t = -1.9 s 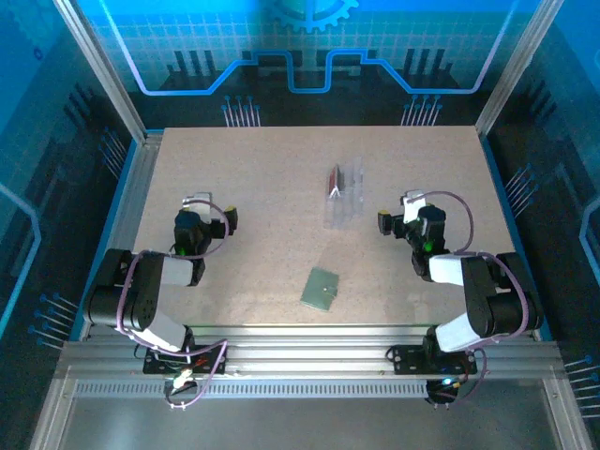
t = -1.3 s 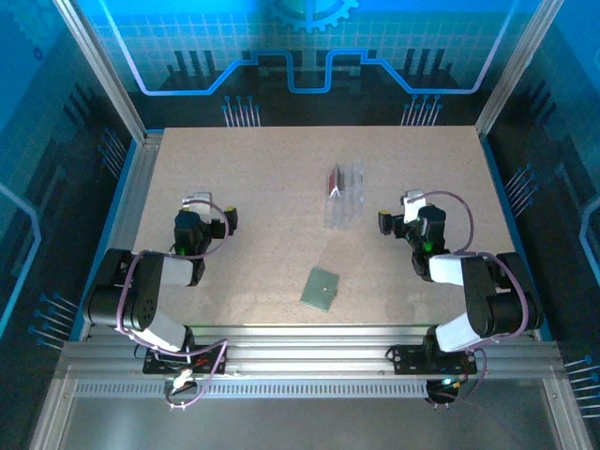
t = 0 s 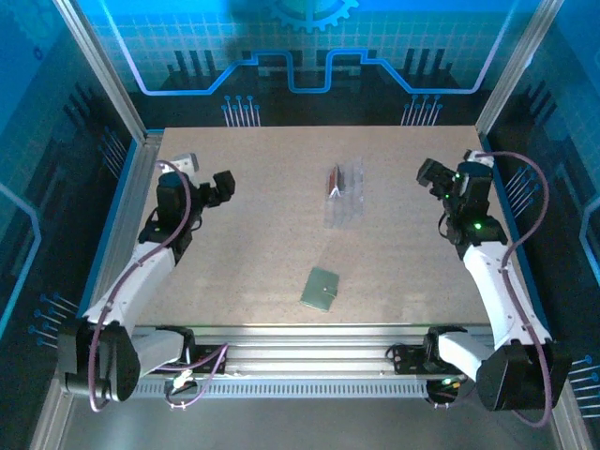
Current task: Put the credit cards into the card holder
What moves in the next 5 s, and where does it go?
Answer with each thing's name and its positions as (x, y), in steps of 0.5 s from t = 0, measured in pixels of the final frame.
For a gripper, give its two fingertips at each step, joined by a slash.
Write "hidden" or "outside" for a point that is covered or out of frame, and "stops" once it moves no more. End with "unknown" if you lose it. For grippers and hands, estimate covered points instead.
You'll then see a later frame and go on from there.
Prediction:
green card holder: (320, 289) (320, 289) (319, 289) (318, 282) (313, 272) (312, 270) (312, 270) (312, 270) (312, 270) (318, 270) (324, 269)
robot's left gripper: (187, 179)/(219, 170) (257, 241)/(271, 238) (293, 277)/(299, 277) (304, 282)/(307, 281) (291, 266)/(296, 264) (295, 249)/(295, 249) (297, 258)/(297, 258) (296, 259)/(296, 259) (296, 260)/(296, 260) (300, 258)/(301, 258) (315, 256)/(315, 256)
robot's right gripper: (435, 165)/(466, 185) (383, 256)/(385, 257) (335, 290)/(344, 291) (330, 281)/(334, 282) (322, 258)/(328, 258) (319, 260)/(323, 259) (309, 263)/(316, 261) (308, 266)/(317, 262) (312, 264)/(316, 262) (321, 260)/(321, 260) (343, 261)/(343, 261)

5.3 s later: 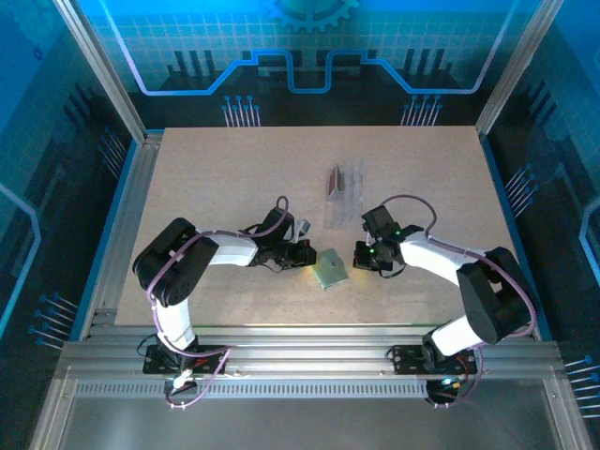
robot's right gripper: (360, 263)/(360, 263) (326, 257)/(338, 255) (329, 263)/(338, 261) (334, 260)/(334, 260) (349, 258)/(349, 258) (326, 259)/(338, 257) (332, 263)/(340, 261) (336, 261)/(336, 261) (341, 259)/(341, 259) (355, 258)/(355, 258) (374, 257)/(374, 257)

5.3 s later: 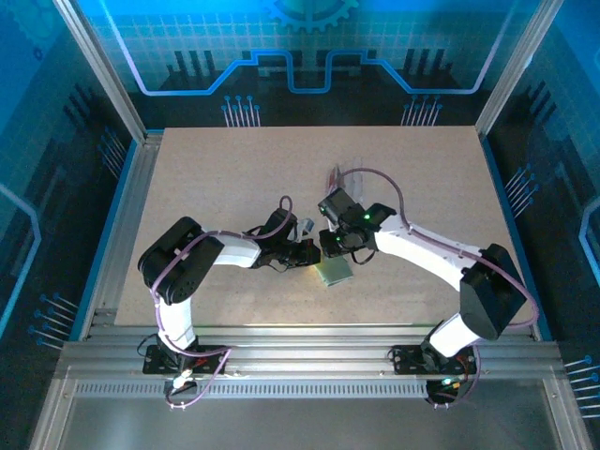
green card holder: (333, 266) (333, 266) (333, 266) (332, 267) (332, 267) (331, 267) (332, 269) (352, 269) (359, 270) (351, 270) (342, 270)
robot's left gripper: (320, 255)/(320, 255) (320, 255)/(320, 255) (319, 255)/(320, 255) (319, 256)/(320, 256) (319, 256)/(320, 256) (319, 256)/(320, 256) (318, 256)/(319, 256) (304, 265)/(309, 263) (273, 271)/(280, 269) (265, 268)/(274, 264) (276, 245)/(284, 243)
robot's right gripper: (329, 245)/(335, 244) (335, 258)/(348, 257) (333, 263)/(346, 264) (334, 260)/(341, 260) (332, 260)/(343, 259) (329, 259)/(339, 258) (328, 259)/(328, 259) (358, 256)/(359, 256) (331, 260)/(336, 259) (298, 270)/(315, 267) (330, 251)/(337, 250)

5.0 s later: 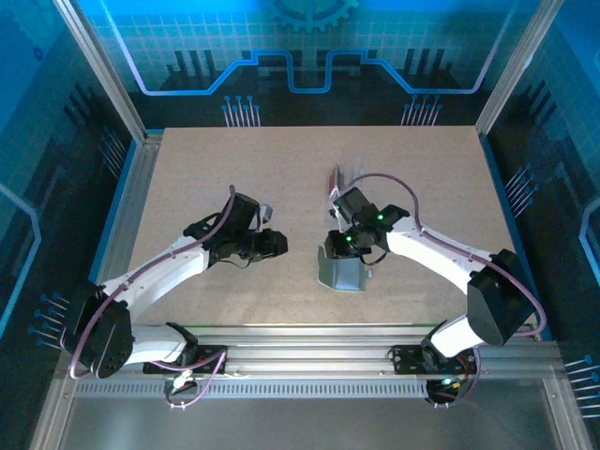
green card holder: (342, 270) (342, 270) (337, 273) (337, 273) (337, 273) (337, 272) (337, 272) (337, 272) (320, 270) stops
robot's left gripper: (276, 245)/(285, 243) (323, 252)/(323, 252) (315, 271)/(315, 271) (315, 272)/(315, 272) (315, 272)/(315, 272) (315, 272)/(315, 272) (316, 272)/(316, 272) (314, 272)/(316, 272) (295, 270)/(303, 267) (274, 269)/(287, 264) (274, 261)/(287, 257)
robot's right gripper: (330, 251)/(338, 251) (342, 262)/(351, 262) (346, 266)/(357, 265) (341, 263)/(353, 261) (344, 263)/(348, 262) (335, 259)/(336, 259) (320, 263)/(334, 262) (312, 262)/(330, 265) (294, 249)/(312, 251) (274, 242)/(292, 243) (331, 194)/(347, 193)

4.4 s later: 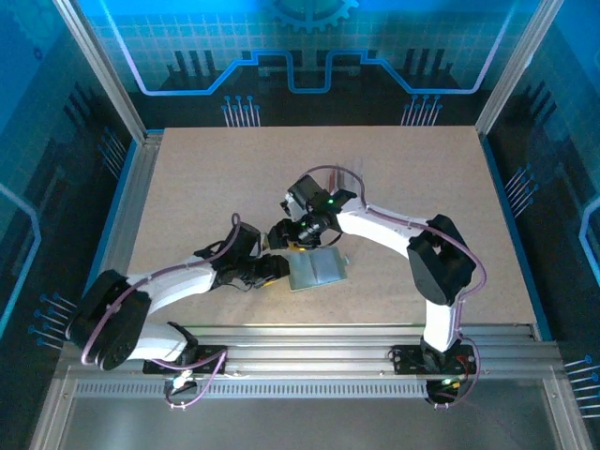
clear plastic card stand: (344, 195) (344, 195) (344, 195) (344, 195) (348, 198) (358, 203) stops
red credit card: (333, 182) hidden (333, 182) (333, 182) hidden hidden hidden hidden (349, 188) stops
dark grey credit card: (340, 180) hidden (340, 180) hidden hidden hidden hidden hidden (358, 188) stops
robot's left gripper: (276, 272)/(288, 267) (273, 262)/(285, 259) (277, 262)/(289, 258) stops
robot's right gripper: (273, 245)/(291, 247) (324, 211)/(339, 210) (328, 170)/(345, 167) (334, 177)/(348, 174) (344, 185)/(355, 182) (353, 194)/(365, 189) (351, 193)/(364, 188) (343, 186)/(358, 183) (346, 187)/(362, 187) (345, 190)/(360, 191) (345, 190)/(357, 191)

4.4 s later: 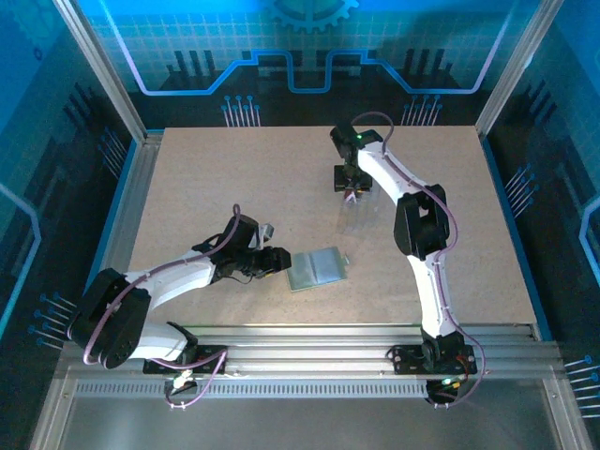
red credit card: (348, 188) (346, 188) (344, 188) (343, 188) (342, 188) (341, 188) (341, 188) (341, 188) (340, 188) (338, 188) (335, 189)
dark grey credit card: (358, 188) (356, 188) (355, 188) (353, 188) (353, 188) (352, 188) (352, 188) (352, 188) (351, 188) (349, 188) (346, 188)
robot's right gripper: (345, 189)/(360, 190) (344, 190)/(358, 191) (343, 190)/(355, 191) (343, 189)/(353, 190) (343, 187)/(352, 188) (344, 187)/(351, 187) (346, 186)/(351, 187) (345, 184)/(355, 185) (343, 186)/(353, 187) (339, 188)/(350, 189) (336, 188)/(345, 189)

